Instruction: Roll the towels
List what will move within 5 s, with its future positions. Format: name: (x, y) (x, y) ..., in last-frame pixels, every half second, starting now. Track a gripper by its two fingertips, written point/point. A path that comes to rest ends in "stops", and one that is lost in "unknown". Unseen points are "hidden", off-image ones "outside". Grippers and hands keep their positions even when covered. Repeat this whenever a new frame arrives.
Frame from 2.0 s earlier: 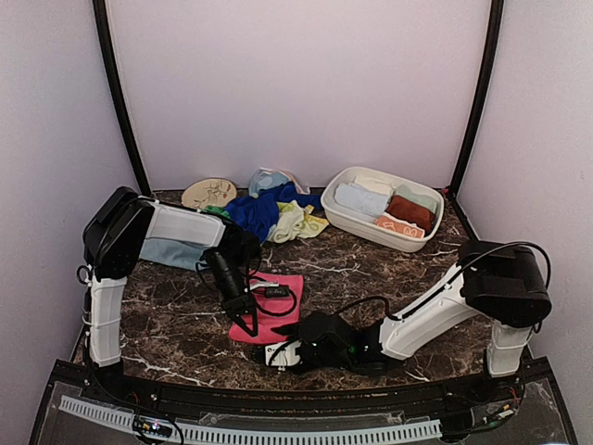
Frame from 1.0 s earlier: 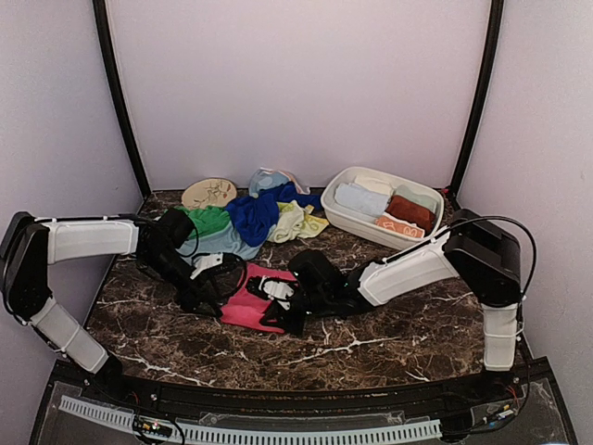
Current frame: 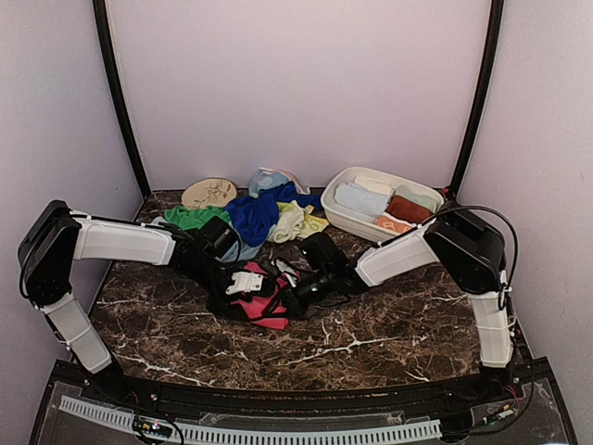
robot's left gripper: (250, 301)/(247, 319) (253, 306)/(252, 311) (253, 306)/(253, 310) (252, 318)/(251, 321) (251, 324)/(251, 326) (251, 319)/(251, 327) (226, 297)/(228, 308) (217, 287)/(215, 307) (247, 296)/(242, 319) (253, 296)/(251, 310) (255, 299)/(255, 302)
robot's right gripper: (265, 316)/(266, 315) (271, 313)/(279, 307) (319, 285)/(344, 268) (314, 289)/(340, 257) (266, 343)/(267, 315) (262, 330)/(263, 312) (260, 321)/(262, 312) (260, 310)/(262, 306) (262, 308)/(264, 307) (264, 304)/(267, 303) (290, 300)/(309, 290)

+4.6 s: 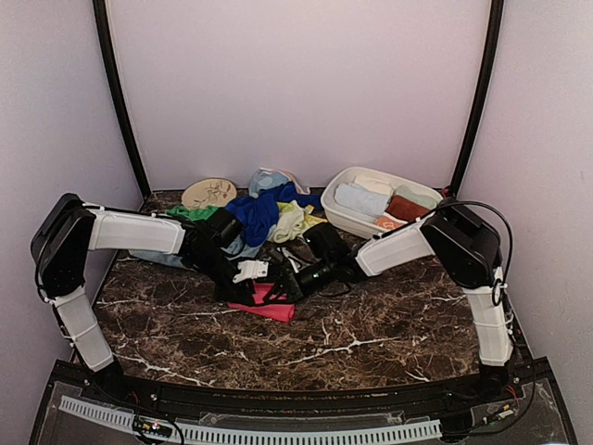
pink towel: (262, 301) (263, 306) (263, 313) (263, 317) (261, 315) (257, 311) (255, 307) (259, 306) (263, 305) (264, 300) (257, 281)
robot's left gripper: (253, 297)/(252, 304) (255, 300)/(255, 303) (251, 323)/(251, 325) (254, 324)/(254, 326) (252, 319)/(252, 324) (218, 298)/(220, 312) (225, 286)/(223, 309) (250, 295)/(247, 320) (255, 294)/(251, 319) (262, 300)/(261, 304) (251, 281)/(251, 286)
robot's right gripper: (266, 303)/(270, 301) (304, 295)/(326, 280) (338, 269)/(369, 250) (273, 350)/(275, 316) (263, 330)/(263, 316) (260, 317)/(262, 312) (258, 311)/(259, 307) (259, 309)/(261, 307) (261, 305)/(263, 304) (271, 301)/(283, 292) (329, 235)/(358, 223)

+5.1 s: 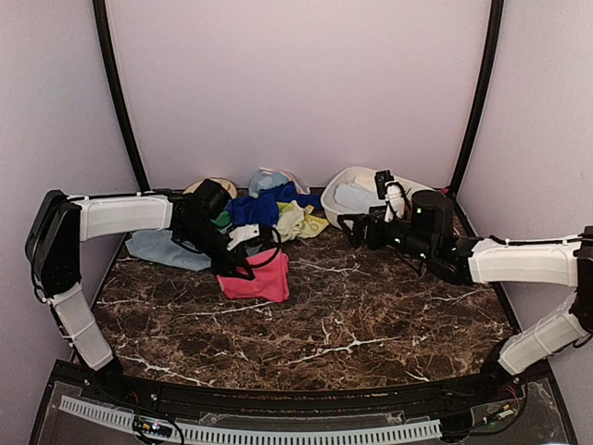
pink towel: (254, 275) (257, 273) (255, 276) (251, 281) (255, 276) (252, 254) (249, 253) (247, 252) (242, 250) (243, 244) (247, 242)
robot's left gripper: (253, 273)/(254, 278) (260, 268)/(259, 272) (255, 274)/(254, 277) (251, 278)/(249, 282) (243, 240)/(243, 269) (246, 233)/(248, 275) (237, 216)/(244, 258) (238, 239)/(239, 246) (245, 259)/(245, 265) (248, 260)/(248, 265) (243, 238)/(246, 243)
robot's right gripper: (338, 220)/(368, 211) (285, 257)/(302, 232) (268, 266)/(274, 253) (265, 268)/(267, 263) (270, 263)/(272, 262) (262, 242)/(265, 243) (252, 233)/(254, 235) (253, 237)/(260, 243) (282, 243)/(299, 226) (267, 259)/(288, 237) (253, 260)/(282, 239)

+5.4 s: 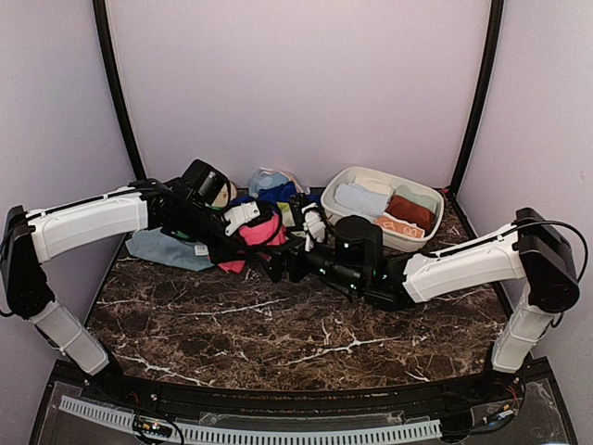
pink towel: (250, 241) (251, 255) (263, 248) (296, 219) (345, 193) (356, 191) (352, 203) (357, 210) (358, 210) (355, 210) (351, 209)
robot's left gripper: (249, 250)/(252, 256) (254, 273)/(254, 279) (257, 277)/(254, 286) (214, 204)/(226, 235) (199, 209)/(215, 234) (188, 211)/(205, 232) stops
robot's right gripper: (253, 249)/(284, 231) (254, 259)/(273, 237) (264, 250)/(265, 249) (328, 184)/(332, 183) (381, 162)/(386, 162) (358, 190)/(363, 191) (350, 195)/(363, 200) (354, 185)/(383, 194) (362, 195)/(369, 197) (361, 211)/(362, 212) (362, 213)/(372, 216)

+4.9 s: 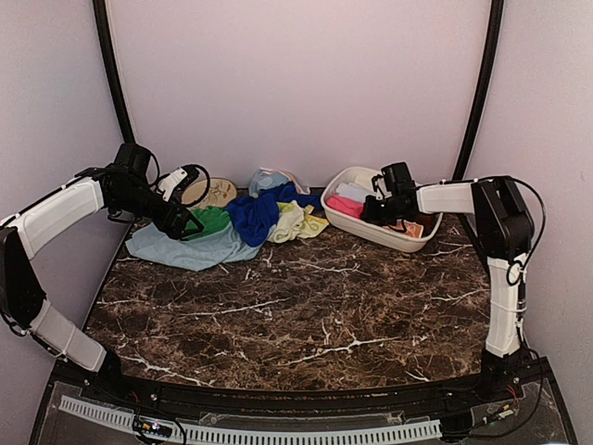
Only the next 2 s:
robot's left gripper: (184, 211)/(202, 229) (162, 210)/(187, 224) (157, 244)/(184, 254) (145, 241)/(175, 247) (139, 237)/(170, 241)
robot's right gripper: (361, 216)/(365, 217) (383, 180)/(414, 183) (443, 231)/(478, 234) (457, 238)/(490, 244) (449, 231)/(479, 234)

